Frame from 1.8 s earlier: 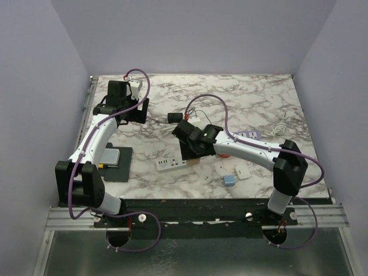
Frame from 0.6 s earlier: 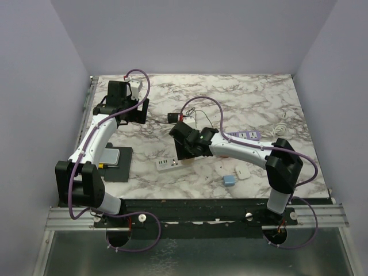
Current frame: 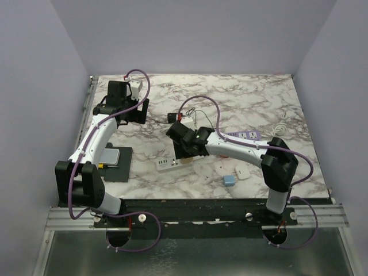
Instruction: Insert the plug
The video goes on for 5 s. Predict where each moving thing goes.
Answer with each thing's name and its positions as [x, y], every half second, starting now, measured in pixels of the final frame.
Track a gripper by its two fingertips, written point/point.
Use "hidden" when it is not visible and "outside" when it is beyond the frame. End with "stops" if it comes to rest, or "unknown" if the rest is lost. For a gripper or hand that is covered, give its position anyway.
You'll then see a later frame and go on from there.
robot's left gripper: [126, 114]/[145, 118] [126, 114]/[145, 118] [125, 113]/[145, 118] [125, 113]/[144, 118] [125, 113]/[144, 118] [125, 114]/[144, 118] [126, 116]/[145, 120] [126, 113]/[145, 118] [124, 108]/[144, 113] [123, 106]/[143, 111] [121, 105]/[142, 110]
robot's right gripper: [180, 154]/[192, 152] [181, 156]/[193, 153] [182, 155]/[194, 152] [180, 156]/[193, 154] [181, 156]/[194, 154] [182, 157]/[195, 155] [183, 157]/[195, 155] [185, 158]/[197, 156] [184, 158]/[196, 157] [182, 158]/[195, 156] [183, 167]/[202, 162]

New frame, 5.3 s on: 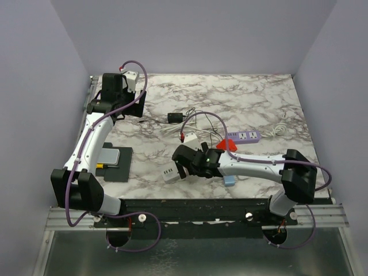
beige cube plug: [189, 164] [189, 163] [189, 163] [189, 163] [189, 163] [189, 163] [189, 163] [182, 162] [178, 163] stops
white power strip: [179, 170] [179, 170] [179, 170] [179, 170] [179, 170] [179, 171] [178, 172] [171, 171] [168, 170] stops
robot's left gripper: [121, 105]/[142, 110] [121, 105]/[142, 110] [121, 104]/[141, 109] [121, 104]/[141, 109] [121, 104]/[141, 109] [121, 104]/[141, 108] [120, 103]/[141, 108] [125, 102]/[145, 108] [125, 103]/[145, 108] [123, 100]/[144, 107] [137, 102]/[155, 112]
robot's right gripper: [183, 169]/[202, 161] [179, 164]/[196, 154] [184, 164]/[194, 157] [185, 164]/[194, 158] [186, 165]/[195, 159] [186, 167]/[195, 160] [186, 169]/[195, 162] [178, 166]/[188, 161] [172, 165]/[189, 157] [199, 141]/[220, 141] [220, 148]/[240, 153]

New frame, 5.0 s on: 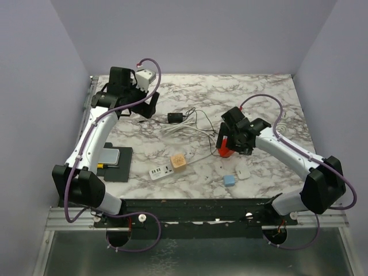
red cube plug: [227, 148] [226, 148] [227, 148] [227, 148] [219, 138] [207, 123] [197, 113] [194, 113] [190, 112] [185, 108] [182, 106]
robot's left gripper: [137, 101]/[154, 111] [145, 103]/[161, 113] [145, 102]/[161, 113] [144, 101]/[160, 113] [143, 101]/[160, 113] [158, 101]/[171, 116] [178, 110]/[189, 126] [186, 110]/[195, 125] [188, 112]/[193, 121] [174, 98]/[182, 112] [177, 101]/[184, 116]
robot's right gripper: [220, 147]/[240, 152] [216, 145]/[234, 152] [224, 141]/[241, 151] [221, 143]/[237, 152] [222, 142]/[238, 150] [209, 121]/[225, 125] [191, 111]/[203, 111] [185, 113]/[194, 113] [184, 112]/[192, 111] [184, 108]/[195, 107] [180, 108]/[192, 106]

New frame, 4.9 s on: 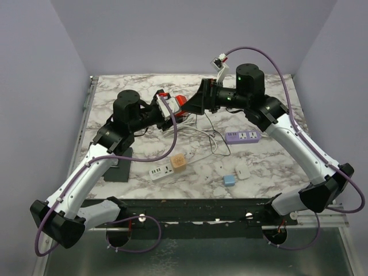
red cube plug: [181, 106] [182, 109] [183, 114] [188, 125] [193, 136] [192, 135] [187, 123] [182, 113] [187, 113] [210, 116] [234, 121]
robot's left gripper: [176, 101]/[183, 115] [180, 102]/[186, 117] [178, 99]/[189, 122] [184, 118]/[191, 141] [189, 129]/[192, 149] [191, 133]/[192, 148] [179, 117]/[183, 134] [177, 105]/[181, 122] [175, 105]/[180, 121] [174, 103]/[184, 126] [167, 114]/[180, 129]
robot's right gripper: [181, 108]/[192, 105] [181, 107]/[188, 106] [181, 114]/[186, 111] [192, 127]/[196, 118] [192, 139]/[193, 128] [192, 140]/[193, 128] [190, 116]/[203, 107] [182, 113]/[194, 108] [176, 113]/[183, 111] [187, 115]/[197, 113] [227, 119]/[240, 118]

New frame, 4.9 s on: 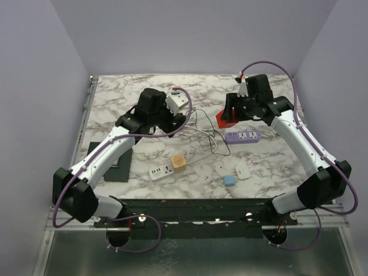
red cube plug: [227, 119] [253, 126] [256, 130] [258, 131] [257, 132] [257, 132] [257, 132] [258, 132] [257, 131] [258, 128] [259, 125]
robot's left gripper: [167, 111]/[180, 128] [164, 106]/[178, 119] [159, 106]/[173, 119] [159, 108]/[173, 120] [159, 112]/[172, 124] [159, 111]/[172, 124] [158, 111]/[172, 124] [158, 111]/[172, 124] [158, 111]/[172, 124] [163, 110]/[176, 123] [221, 118]/[228, 133]
robot's right gripper: [222, 118]/[234, 117] [248, 124]/[261, 124] [251, 127]/[264, 127] [252, 129]/[264, 129] [252, 129]/[264, 129] [252, 128]/[265, 129] [253, 127]/[266, 128] [253, 129]/[266, 130] [253, 128]/[265, 129] [252, 129]/[264, 130] [251, 123]/[263, 126]

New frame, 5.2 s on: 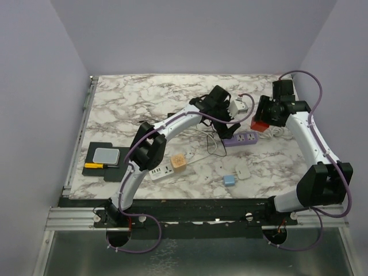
red cube plug: [260, 123] [269, 125] [267, 126] [259, 136] [257, 136] [252, 141] [249, 144] [248, 143] stops
purple power strip: [240, 139] [240, 139] [236, 143] [232, 148] stops
robot's left gripper: [225, 123]/[231, 138] [230, 135]/[234, 148] [225, 140]/[227, 148] [222, 145]/[223, 154] [222, 141]/[224, 157] [202, 96]/[211, 111] [184, 96]/[196, 111] [171, 98]/[185, 111] [168, 100]/[182, 112] [166, 99]/[181, 111] [164, 99]/[179, 110]
robot's right gripper: [256, 120]/[269, 123] [267, 121]/[280, 125] [263, 122]/[275, 126] [255, 132]/[267, 136] [252, 132]/[264, 135] [246, 138]/[258, 140] [244, 141]/[256, 142] stops

